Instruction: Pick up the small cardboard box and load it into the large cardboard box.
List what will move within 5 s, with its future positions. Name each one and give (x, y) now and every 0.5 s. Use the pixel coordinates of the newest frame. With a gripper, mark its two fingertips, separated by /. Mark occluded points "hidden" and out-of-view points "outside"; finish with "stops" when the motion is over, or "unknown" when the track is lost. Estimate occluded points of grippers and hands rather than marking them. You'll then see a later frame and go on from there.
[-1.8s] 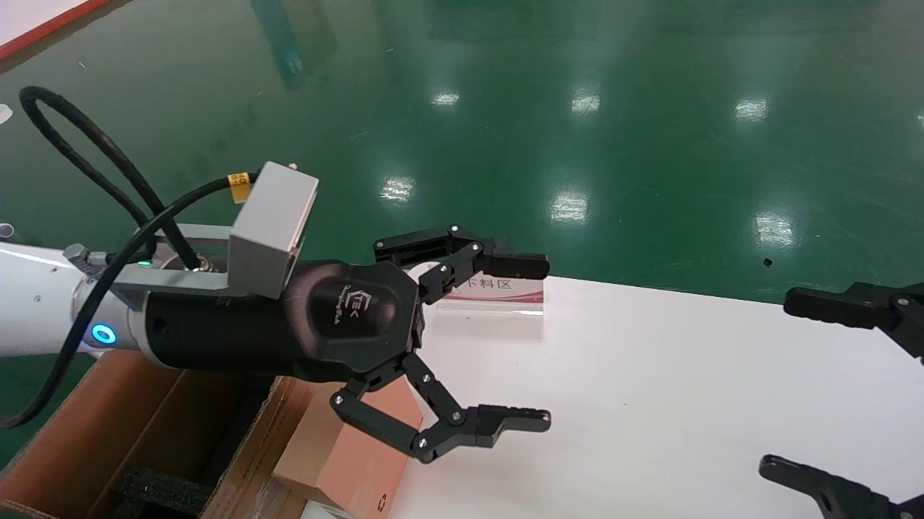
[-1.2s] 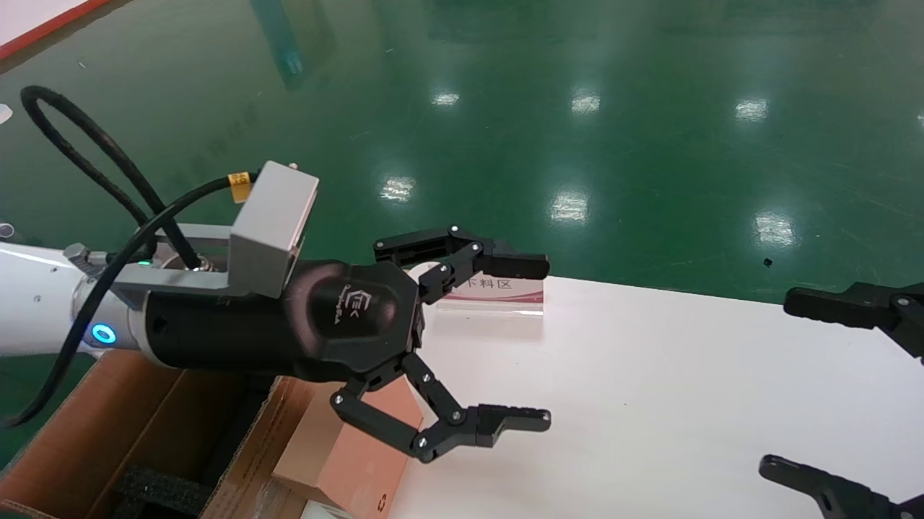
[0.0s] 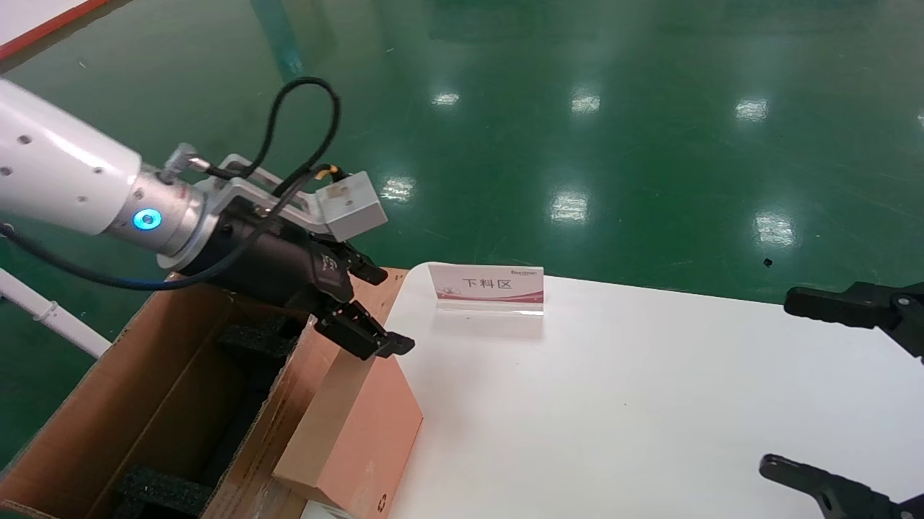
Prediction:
small cardboard box: (351, 431) (351, 431) (351, 431) (351, 431) (351, 431) (351, 431) (350, 432) (350, 434) (341, 409) (300, 277) (259, 144)
robot's left gripper: (417, 355)/(404, 295) (409, 378)/(390, 321) (365, 393)/(339, 341) (354, 412)/(326, 360) (356, 438)/(328, 385) (352, 459)/(325, 404) (352, 459)/(325, 404) (351, 456)/(327, 407) (350, 446)/(335, 415) (357, 334)/(346, 314) (300, 138)/(284, 118)
robot's right gripper: (770, 473)/(787, 299) (770, 473)/(787, 299) (770, 473)/(787, 299) (770, 473)/(787, 299) (770, 473)/(787, 299) (771, 473)/(787, 298) (771, 472)/(787, 298) (763, 460)/(779, 304) (745, 422)/(756, 325) (738, 384)/(742, 353) (738, 372)/(739, 364)

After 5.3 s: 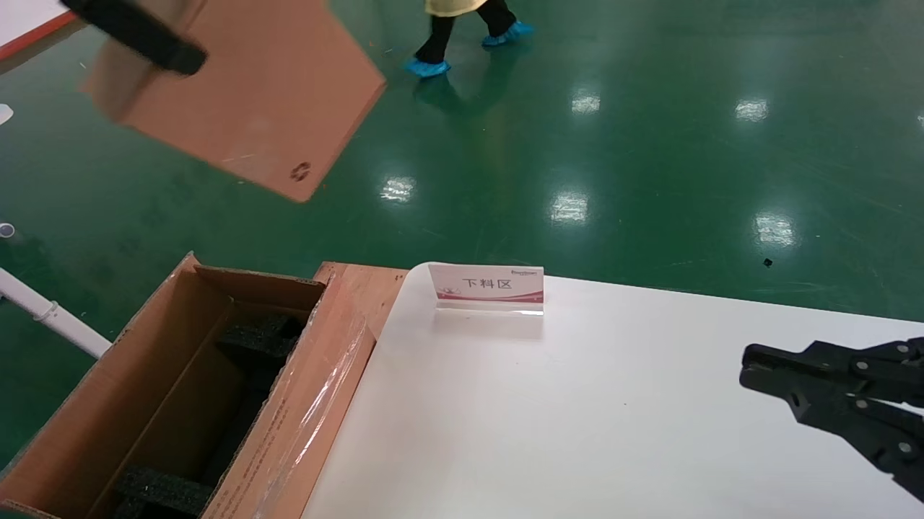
small cardboard box: (234, 65) (156, 210) (78, 355) (81, 379) (91, 404) (113, 385) (101, 401) (90, 393) (87, 388) (89, 390) (103, 382)
robot's left gripper: (218, 94)/(199, 73) (111, 201)/(91, 184) (60, 332)/(39, 320) (56, 369)/(38, 357) (81, 395)/(63, 383) (102, 387)/(84, 376) (93, 397)/(74, 386) (82, 391)/(63, 379) (80, 386)/(61, 375) (82, 385)/(64, 374) (96, 376)/(80, 366)
robot's right gripper: (738, 374)/(739, 362) (739, 396)/(745, 343) (751, 438)/(765, 315) (767, 467)/(783, 301) stops

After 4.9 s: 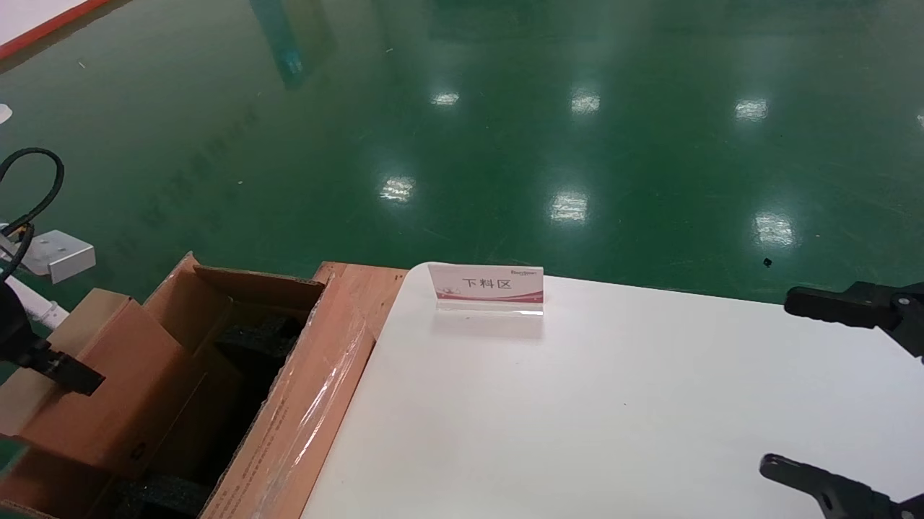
small cardboard box: (100, 385) (115, 375) (122, 377) (132, 388) (134, 401) (137, 406) (147, 412) (172, 424) (197, 437) (212, 444) (212, 444)
robot's left gripper: (93, 379)/(76, 369) (105, 366)/(89, 357) (113, 367)/(98, 358) (120, 382)/(105, 374) (120, 400)/(106, 391) (123, 407)/(108, 399) (124, 408)/(105, 399) (135, 406)/(101, 387) (200, 345)/(165, 312) (268, 315)/(239, 274) (371, 352)/(354, 302)

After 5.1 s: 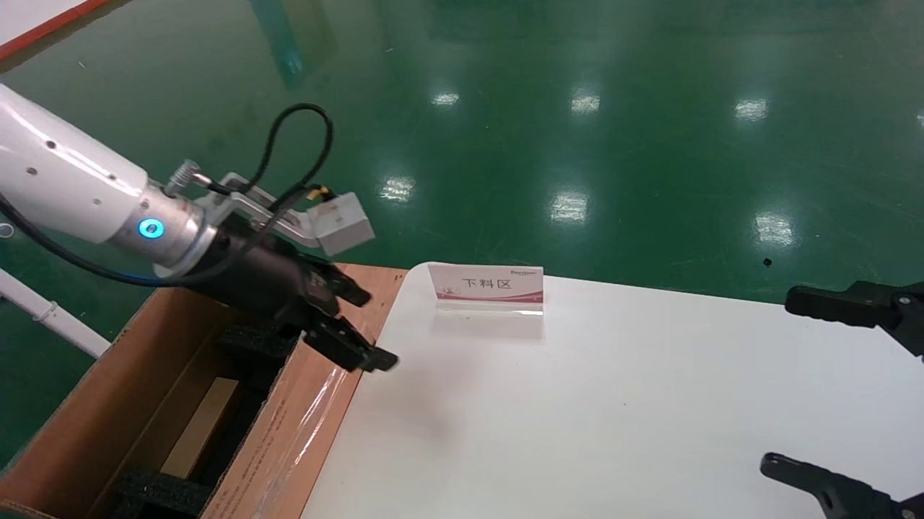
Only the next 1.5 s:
robot's left gripper: (393, 362)/(378, 309) (490, 411)/(485, 339) (553, 438)/(554, 337) (549, 429)/(553, 302)

